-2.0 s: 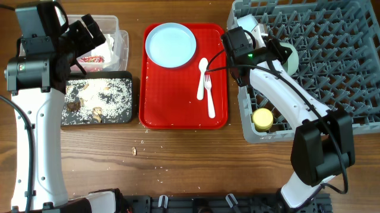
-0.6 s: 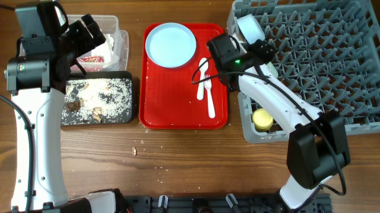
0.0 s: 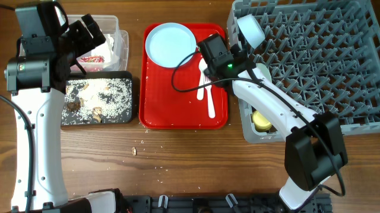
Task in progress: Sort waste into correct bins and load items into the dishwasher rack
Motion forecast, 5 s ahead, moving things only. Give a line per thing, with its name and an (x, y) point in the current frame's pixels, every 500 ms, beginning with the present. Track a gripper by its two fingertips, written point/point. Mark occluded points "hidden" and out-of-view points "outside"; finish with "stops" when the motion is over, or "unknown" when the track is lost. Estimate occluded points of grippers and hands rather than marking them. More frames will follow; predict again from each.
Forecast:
white plastic fork: (210, 96) (210, 96) (210, 96) (210, 96) (208, 96) (205, 96) (230, 76) (292, 63) (303, 75) (295, 90) (295, 90)
robot's right gripper: (214, 72)/(232, 56) (180, 80)/(199, 73) (206, 87)/(218, 89) (207, 90)/(217, 91) (206, 95)/(209, 95) (205, 93)/(206, 93) (222, 68)/(223, 68) (295, 51)/(296, 51) (308, 58)/(313, 59) (275, 56)/(281, 58) (213, 47)/(224, 47)

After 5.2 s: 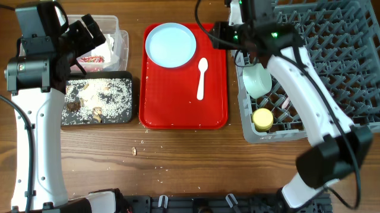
white plastic spoon: (202, 78) (201, 79) (197, 79) (192, 80) (191, 87) (237, 72) (276, 74) (290, 98) stops
robot's right gripper: (209, 34)/(221, 35) (204, 60)/(211, 62) (198, 69)/(203, 71) (190, 76)/(196, 77) (188, 80)/(189, 80) (214, 70)/(215, 70) (304, 82)/(305, 82) (289, 73)/(300, 81) (201, 48)/(215, 48) (183, 63)/(193, 65) (183, 68)/(189, 69)

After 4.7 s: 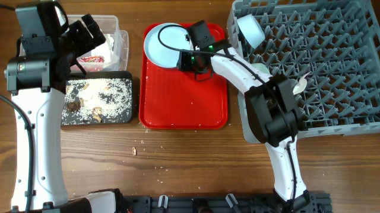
light blue plate: (169, 45) (170, 46) (170, 48) (171, 49) (172, 59) (176, 62) (178, 63) (182, 60) (203, 48) (245, 40) (292, 43)
robot's right gripper: (178, 66)/(187, 68) (185, 69)/(191, 70) (179, 52)/(187, 54) (179, 59)/(187, 60) (180, 73)/(189, 74) (196, 67)/(204, 68) (200, 67)/(208, 68) (204, 71)/(204, 71) (206, 61)/(206, 61) (272, 40)/(272, 40) (331, 39)/(331, 39)

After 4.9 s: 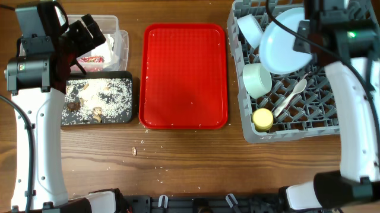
light blue plate: (288, 41) (309, 51) (302, 58) (296, 62) stops
robot's right gripper: (322, 38)/(322, 38) (339, 40)/(339, 40) (329, 41)/(330, 41) (282, 48)/(314, 37) (264, 39)/(297, 29) (259, 40)/(290, 33) (260, 48)/(296, 34) (252, 103)/(283, 89) (251, 117)/(281, 104) stops

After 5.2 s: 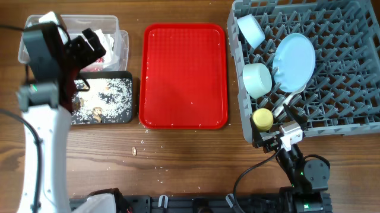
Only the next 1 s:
robot's left gripper: (66, 51)/(96, 36) (90, 104)/(118, 97) (93, 117)/(121, 112)

